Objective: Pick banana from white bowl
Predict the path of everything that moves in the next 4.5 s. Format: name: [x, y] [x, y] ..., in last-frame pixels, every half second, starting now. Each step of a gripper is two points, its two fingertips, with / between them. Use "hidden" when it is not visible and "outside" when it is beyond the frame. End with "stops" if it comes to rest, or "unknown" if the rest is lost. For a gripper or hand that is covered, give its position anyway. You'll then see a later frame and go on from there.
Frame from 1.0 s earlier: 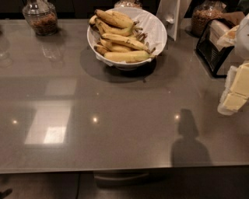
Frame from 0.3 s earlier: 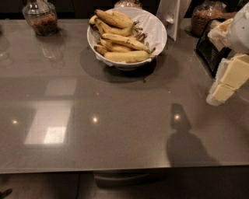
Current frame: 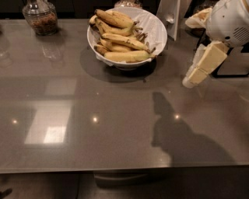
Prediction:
robot gripper: [187, 84]/[187, 23] [165, 69]/[167, 14] [159, 64]/[162, 11] [147, 57]/[151, 9] [132, 47]/[135, 11] [125, 42]/[128, 21] [122, 43]/[124, 26] [122, 45]/[123, 30] [122, 47]/[123, 33] [122, 46]/[123, 34]

